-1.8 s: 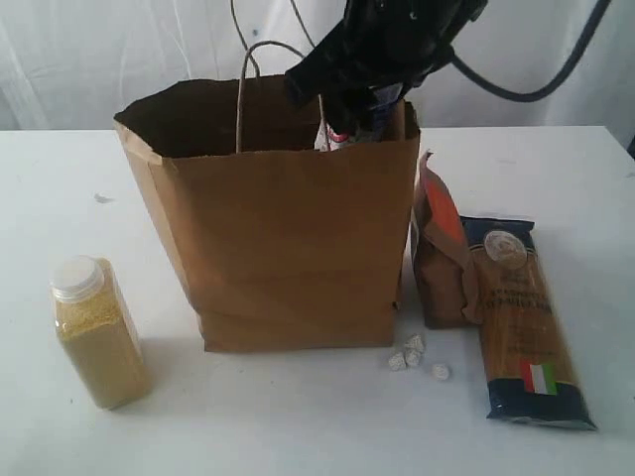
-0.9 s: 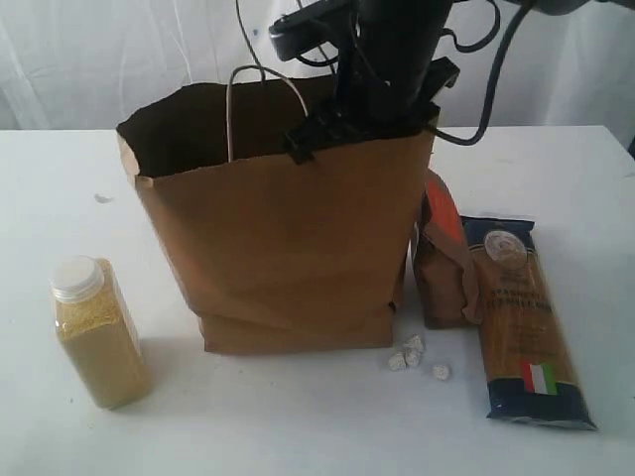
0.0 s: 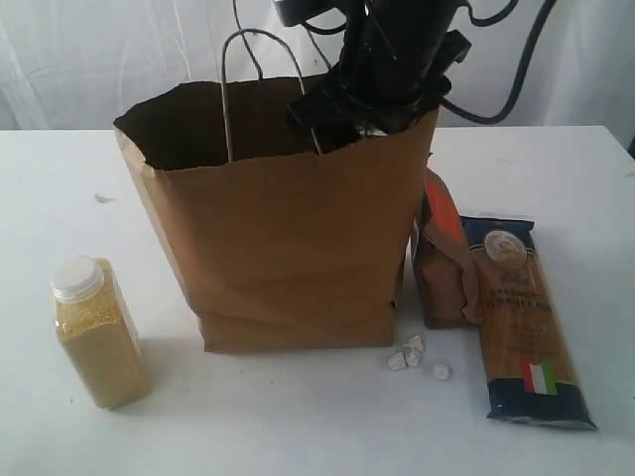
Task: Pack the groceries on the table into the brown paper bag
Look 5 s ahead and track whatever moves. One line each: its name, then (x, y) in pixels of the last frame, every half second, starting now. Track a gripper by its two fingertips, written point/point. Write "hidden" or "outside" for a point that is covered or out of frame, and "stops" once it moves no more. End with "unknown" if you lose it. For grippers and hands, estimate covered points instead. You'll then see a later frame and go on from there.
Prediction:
small white wrapped candy: (440, 372) (440, 372) (440, 372) (440, 372) (440, 372) hidden hidden hidden hidden hidden (349, 268)
black robot gripper: (339, 151)/(399, 131) (331, 97)/(375, 69) outside outside (456, 371)/(476, 341) (437, 376)/(455, 349) (431, 380)/(449, 357) (433, 378)/(445, 363) (440, 365)/(450, 353) (433, 332)/(444, 317) (337, 273)/(354, 253)

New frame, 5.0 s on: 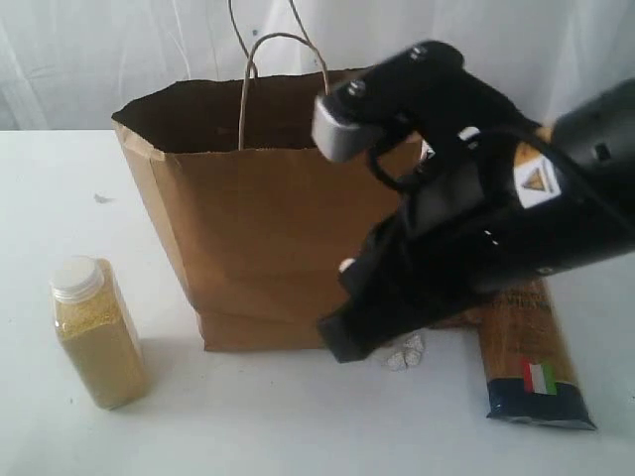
black robot gripper: (344, 283)/(361, 262) (233, 137)/(248, 122) (205, 108)/(219, 96) (194, 127)/(209, 117) (179, 126)/(208, 111) outside outside (423, 172)/(468, 144) (435, 332)/(478, 269) (471, 393)/(477, 350) (443, 380)/(456, 342)

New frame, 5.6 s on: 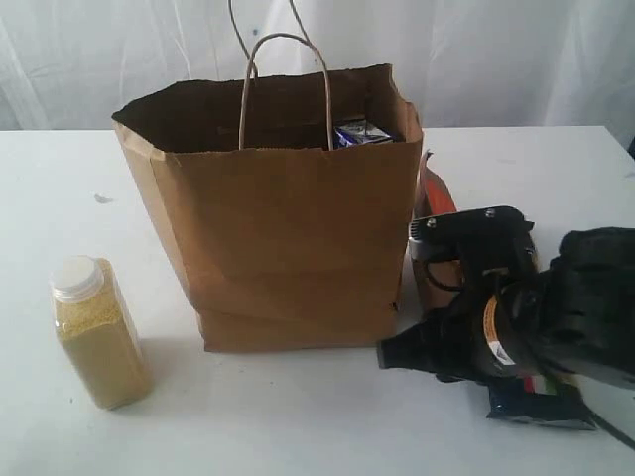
black robot gripper: (409, 363)/(429, 332) (391, 369)/(410, 344) (388, 369)/(403, 352) (387, 367)/(400, 353) (384, 365)/(397, 351) (316, 419)/(326, 402) (68, 382)/(82, 361) outside outside (191, 64)/(210, 56) (174, 101)/(192, 93)

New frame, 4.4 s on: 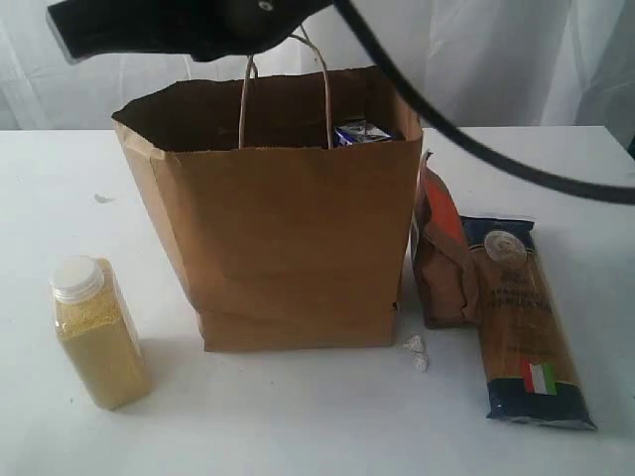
black robot gripper: (195, 57)/(213, 49) (178, 94)/(196, 86) (167, 119)/(187, 111) (162, 121)/(188, 112) (116, 92)/(157, 80) (27, 187)/(56, 152) (82, 405)/(88, 351) (268, 462)/(287, 434) (388, 399)/(405, 365) (415, 371)/(432, 338) (410, 373)/(427, 346)

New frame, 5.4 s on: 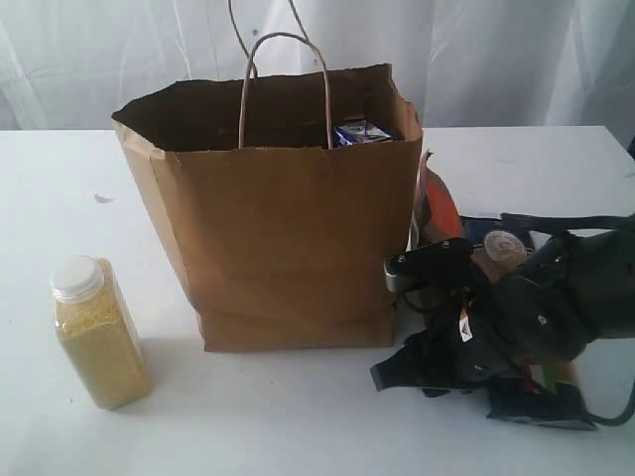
small white wrapped candy: hidden hidden hidden hidden hidden (386, 341) (215, 233) hidden hidden hidden hidden
black robot gripper: (411, 373)/(429, 348) (408, 366)/(426, 342) (411, 370)/(428, 347) (413, 370)/(428, 352) (421, 366)/(433, 352) (383, 353)/(397, 335) (207, 238)/(227, 216) (168, 169)/(186, 153) (174, 141)/(190, 127) (195, 151)/(211, 138) (179, 148)/(209, 131)

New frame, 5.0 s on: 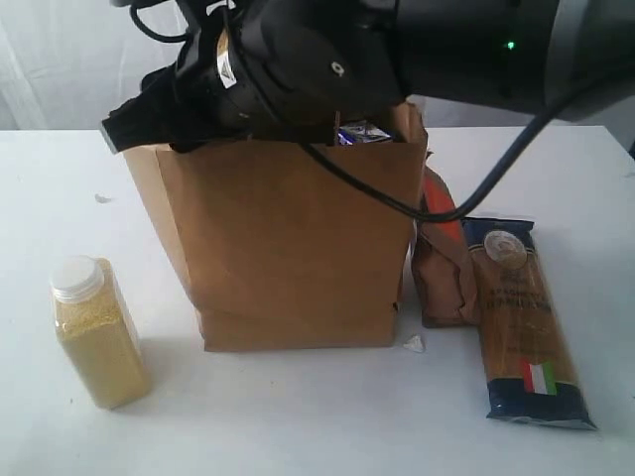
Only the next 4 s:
black robot gripper: (179, 148)/(209, 131) (168, 131)/(202, 113) outside outside outside outside (305, 430)/(327, 393) (343, 389)/(364, 355) (382, 348)/(402, 317)

